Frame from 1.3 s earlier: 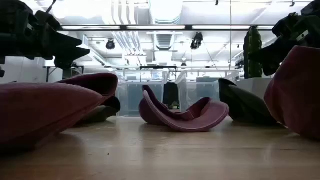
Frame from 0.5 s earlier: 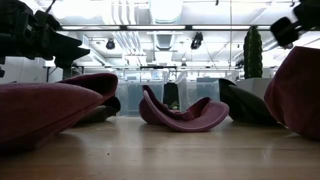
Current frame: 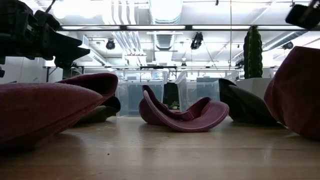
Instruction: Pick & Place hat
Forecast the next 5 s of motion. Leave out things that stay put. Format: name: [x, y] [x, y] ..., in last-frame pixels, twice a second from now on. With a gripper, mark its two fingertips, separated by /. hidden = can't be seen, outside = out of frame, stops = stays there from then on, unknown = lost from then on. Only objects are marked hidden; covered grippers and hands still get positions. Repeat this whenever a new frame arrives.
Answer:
dark green cap: [75, 106] [75, 106] [75, 106] [75, 106] [75, 106] [75, 106] [75, 106] [74, 105] [71, 96] [66, 77] [86, 50]
maroon cap: [49, 109] [49, 109] [49, 109] [49, 109] [49, 109] [49, 109] [49, 109] [49, 109] [48, 110] [45, 111] [43, 112]
robot's left gripper: [88, 58]/[82, 51] [88, 56]/[82, 46] [82, 19]/[75, 4] [74, 24]/[74, 8] [43, 63]/[51, 52] [41, 64]/[53, 55] [28, 80]/[42, 75] [34, 95]/[48, 91] [28, 118]/[35, 115] [48, 103]/[48, 103] [75, 27]/[75, 27]

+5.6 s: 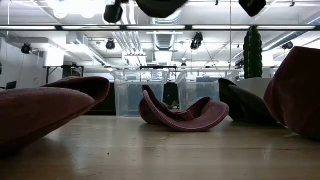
dark green cap: [161, 1] [172, 5] [172, 8] [171, 8] [169, 8] [169, 8] [169, 7] [170, 7] [174, 7] [178, 8] [188, 26]
robot's left gripper: [151, 2]/[151, 2] [157, 6]/[157, 6] [154, 6]/[154, 6] [153, 6]/[153, 6] [153, 5]/[153, 5] [152, 6]/[152, 6] [154, 3]/[154, 3] outside outside [154, 2]/outside [151, 10]/[155, 4]
robot's right gripper: outside outside outside outside outside outside outside outside outside outside [211, 8]/[211, 8]

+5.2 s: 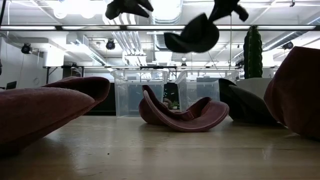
dark green cap: [193, 36] [198, 58] [199, 73] [201, 79] [202, 91] [202, 94] [202, 96] stops
robot's left gripper: [147, 16]/[151, 11] [133, 17]/[136, 14] [110, 22]/[112, 17] [104, 33]/[106, 29] [105, 32]/[107, 27] [106, 32]/[107, 27] [105, 37]/[106, 33] stops
robot's right gripper: [209, 22]/[209, 22] [212, 46]/[213, 46] [214, 62]/[214, 62] [215, 61]/[215, 61] [214, 63]/[217, 65] [212, 55]/[215, 57] [276, 39]/[278, 40] [305, 51]/[311, 53] [298, 78]/[312, 82] [292, 91]/[310, 97] [285, 109]/[304, 117]

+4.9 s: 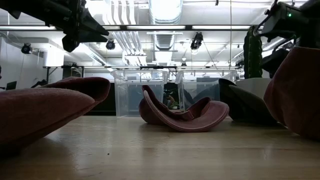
dark green cap: [254, 104] [254, 107] [243, 107] [225, 64] [214, 5] [205, 8] [203, 27] [200, 46] [199, 62] [202, 69] [204, 77]
maroon cap: [182, 112] [182, 112] [178, 112] [172, 112] stops
robot's right gripper: [285, 107]/[305, 114] [288, 119]/[300, 124] [278, 111]/[279, 111] [260, 56]/[260, 56] outside outside [214, 17]/[214, 17] [212, 47]/[212, 47] [211, 60]/[212, 60] [215, 63]/[215, 63] [214, 63]/[218, 65]

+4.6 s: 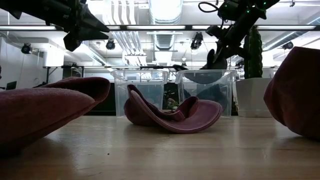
dark green cap: [202, 71] [205, 79] [207, 87] [207, 90] stops
maroon cap: [302, 93] [302, 93] [302, 93] [302, 93] [302, 93] [302, 93] [302, 93] [302, 93] [302, 93] [300, 90] [298, 86]
robot's left gripper: [107, 36]/[108, 30] [107, 36]/[108, 30] [107, 36]/[108, 30] [107, 36]/[108, 30] [107, 36]/[108, 30] [107, 36]/[108, 30] [107, 36]/[108, 30] [107, 35]/[108, 30] [107, 35]/[108, 29] [107, 34]/[108, 28] [108, 28]/[108, 21]
robot's right gripper: [214, 63]/[215, 63] [214, 62]/[218, 65] [222, 50]/[225, 52] outside/[251, 1] outside outside outside outside outside outside outside

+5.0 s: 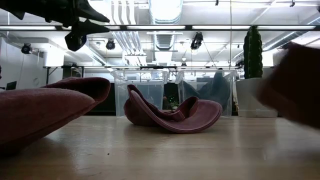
maroon cap: [298, 86] [226, 26] [183, 8] [173, 14] [172, 16] [171, 16] [166, 16] [163, 19] [156, 17] [154, 19] [149, 27]
robot's left gripper: [108, 28]/[108, 21] [118, 13]/[117, 4] [129, 3]/outside [137, 3]/outside [140, 4]/outside [139, 9]/[140, 2] [140, 11]/[142, 4] [141, 23]/[143, 18] [141, 19]/[141, 19] [141, 18]/[141, 18] [137, 20]/[137, 20]
robot's right gripper: outside outside outside outside outside outside outside outside outside outside outside/[178, 7]

